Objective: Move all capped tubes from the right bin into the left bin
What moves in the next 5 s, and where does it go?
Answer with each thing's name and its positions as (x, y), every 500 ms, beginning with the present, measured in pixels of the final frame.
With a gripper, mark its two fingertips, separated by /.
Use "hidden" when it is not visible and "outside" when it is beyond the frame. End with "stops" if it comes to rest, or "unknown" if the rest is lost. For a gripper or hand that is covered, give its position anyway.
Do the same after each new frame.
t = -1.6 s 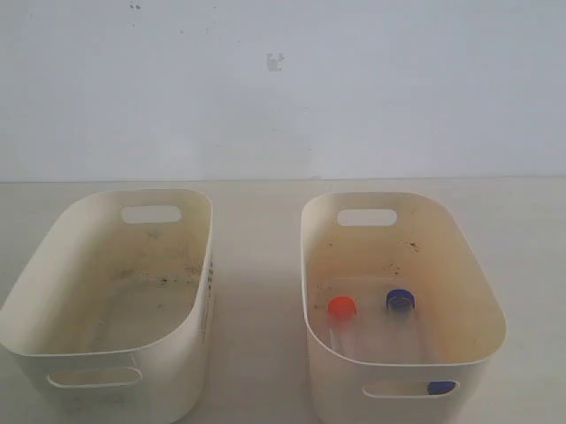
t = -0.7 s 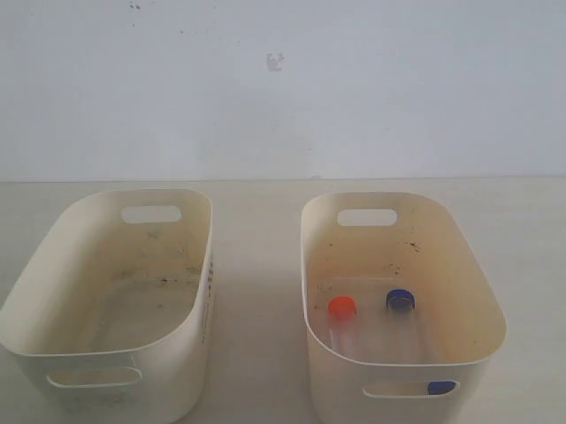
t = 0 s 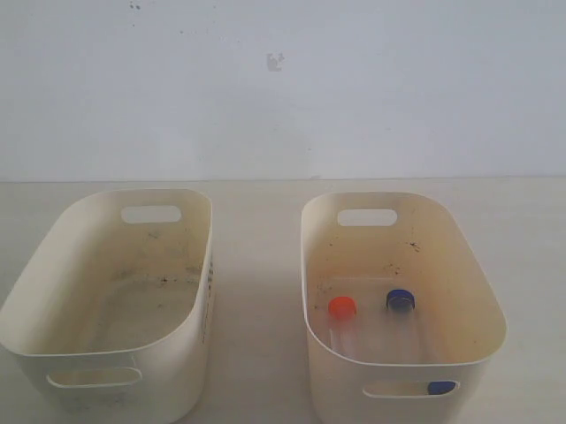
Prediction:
robot's right gripper: outside outside outside outside outside (546, 236)/(548, 236) (481, 161)/(483, 161) (400, 160)/(401, 159) (312, 211)/(359, 202) (310, 232)/(359, 230) (332, 284)/(386, 281)

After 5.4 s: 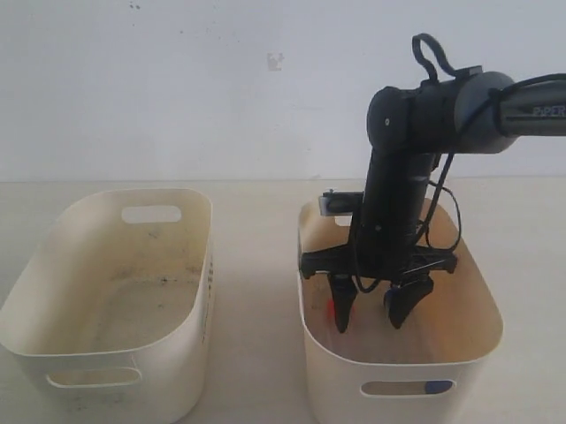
clear tube with orange cap: (341, 331) (341, 334) (344, 314) (322, 260) (301, 205) (149, 204) (101, 277) (91, 348) stops
clear tube with blue cap: (402, 324) (390, 323) hidden hidden (385, 322) stops
clear tube with blue cap: (413, 387) (406, 386) (405, 386) (403, 385) stops
cream plastic bin: (397, 309) (386, 309) stops
robot's right gripper: (323, 320)/(374, 315) (316, 350)/(367, 344) (331, 351)/(358, 347) (320, 275)/(346, 271) (295, 213)/(322, 210) (70, 218)/(108, 214) (79, 248)/(121, 242) (68, 220)/(69, 220) (97, 195)/(98, 195) (207, 190)/(207, 190) (373, 194)/(374, 194)

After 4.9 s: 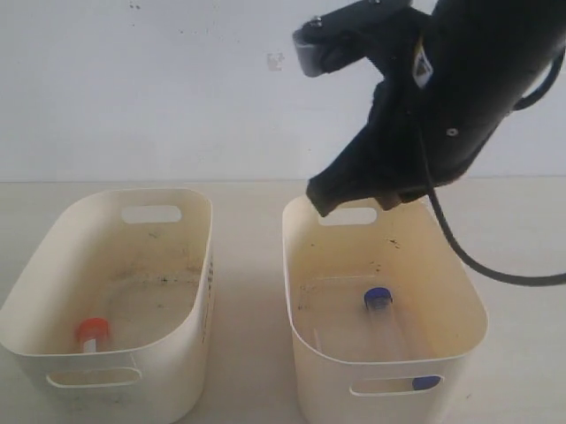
clear tube with blue cap: (385, 322) (385, 322) (385, 322) (385, 322) (389, 323) (399, 327) (401, 293) (307, 234) (190, 255) (178, 307) (181, 318)
clear tube with blue cap: (401, 384) (401, 384) (401, 384) (401, 384) (405, 384) (418, 385) stops
cream plastic bin: (382, 308) (382, 308) (382, 308) (382, 308) (388, 308) (403, 308) stops
robot's right gripper: (373, 193)/(374, 193) (344, 199)/(344, 199) (346, 231)/(346, 231) (350, 273)/(350, 273) (335, 304)/(371, 288) (373, 339)/(397, 326) (370, 300)/(396, 287) (286, 213)/(316, 202) (114, 232)/(149, 221) (123, 217)/(126, 216) (265, 158)/(266, 157)

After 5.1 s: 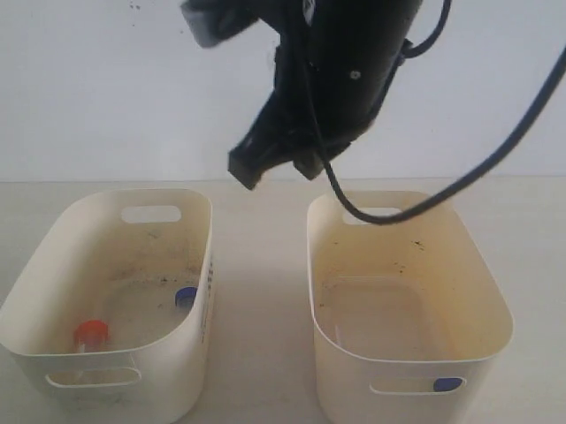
clear tube with blue cap: (421, 385) (421, 385) (421, 385) (421, 385) (421, 385) (421, 385) (421, 385) (419, 381) (406, 377) hidden (380, 371)
clear tube with orange cap: hidden hidden hidden hidden hidden hidden hidden hidden hidden (368, 390) (384, 397)
cream plastic bin: (407, 308) (407, 308) (407, 308) (407, 308) (407, 308) (407, 308) (407, 308) (399, 306) (374, 305) (379, 309) (391, 308)
robot's right gripper: (296, 168)/(297, 167) (352, 204)/(353, 204) (336, 240)/(336, 240) (321, 265)/(321, 265) (309, 262)/(309, 262) (350, 269)/(351, 269) (335, 305)/(336, 305) (311, 327)/(337, 324) (286, 359)/(317, 358) (309, 355)/(351, 352) (321, 361)/(322, 361)

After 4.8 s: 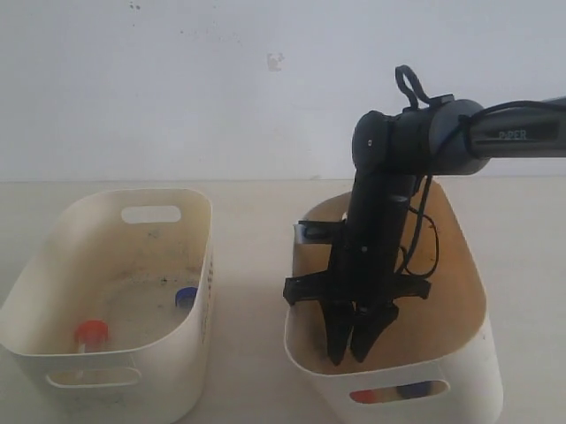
clear tube with blue cap: (394, 383) (358, 353) (351, 351) (347, 351) (347, 347) (342, 314) (244, 252) (161, 213) (138, 270) (125, 305) (125, 305)
cream plastic bin: (393, 308) (387, 307) (395, 311) (387, 311) (380, 311) stops
robot's right gripper: (319, 359)/(340, 355) (306, 331)/(307, 331) (332, 286)/(332, 286) (325, 292)/(370, 278) (320, 367)/(361, 360) (322, 310)/(354, 304) (210, 202)/(241, 202) (103, 221)/(160, 211) (140, 202)/(140, 202) (267, 199)/(267, 199) (323, 259)/(323, 258)

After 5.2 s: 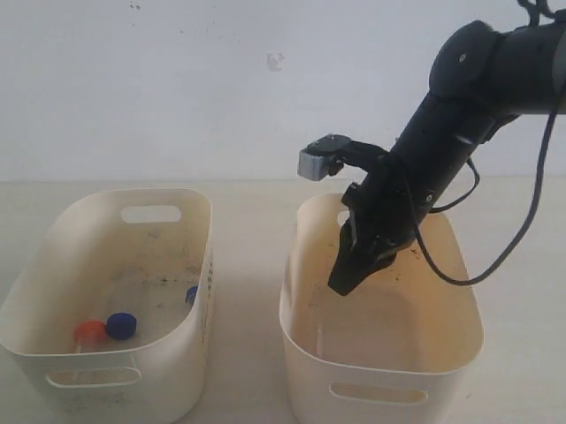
cream plastic bin: (380, 311) (380, 311) (380, 311) (380, 311) (380, 311) (378, 311) (378, 311) (370, 310) stops
robot's right gripper: (320, 282)/(320, 282) (301, 308)/(301, 308) (293, 293)/(293, 293) (297, 304)/(297, 304) (288, 302)/(288, 302) (287, 323)/(287, 323) (305, 295)/(305, 295) (279, 320)/(279, 320) (285, 325)/(286, 325) (303, 308)/(304, 308) (305, 331)/(305, 331)

